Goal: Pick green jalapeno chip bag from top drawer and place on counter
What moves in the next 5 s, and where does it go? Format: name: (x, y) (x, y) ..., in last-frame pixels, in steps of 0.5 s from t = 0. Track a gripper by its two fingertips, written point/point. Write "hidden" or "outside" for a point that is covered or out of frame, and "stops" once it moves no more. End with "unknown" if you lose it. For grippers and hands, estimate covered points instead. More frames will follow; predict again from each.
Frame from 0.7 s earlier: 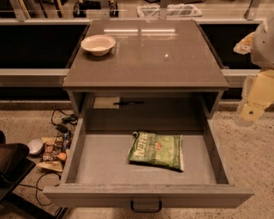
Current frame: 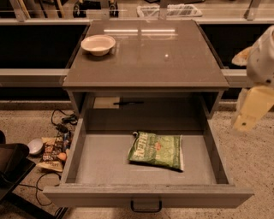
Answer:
green jalapeno chip bag: (156, 151) (156, 151) (156, 151) (156, 151) (156, 151) (156, 150) (155, 150) (155, 149) (153, 138) (148, 116) (148, 88)
robot gripper: (237, 131)/(233, 62) (213, 147)/(212, 87) (193, 156)/(196, 102) (182, 159)/(186, 108) (175, 163)/(179, 114) (166, 166)/(170, 124) (162, 162)/(165, 131) (157, 159)/(160, 138) (154, 146)/(156, 130) (150, 123)/(151, 107) (150, 96)/(152, 79)

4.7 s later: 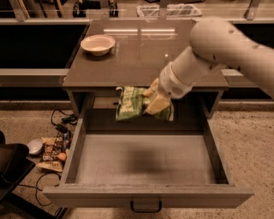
green jalapeno chip bag: (145, 104) (150, 81) (155, 57) (160, 43) (165, 46) (167, 50) (165, 57) (164, 65) (162, 68) stops
robot gripper: (146, 111)/(147, 94) (152, 88)/(154, 72) (157, 66)/(160, 50) (162, 51)/(166, 36) (166, 54)/(170, 39) (168, 58)/(173, 41) (166, 64)/(176, 39) (163, 70)/(179, 37) (164, 67)/(183, 30) (191, 54)/(216, 16) (217, 54)/(249, 14)

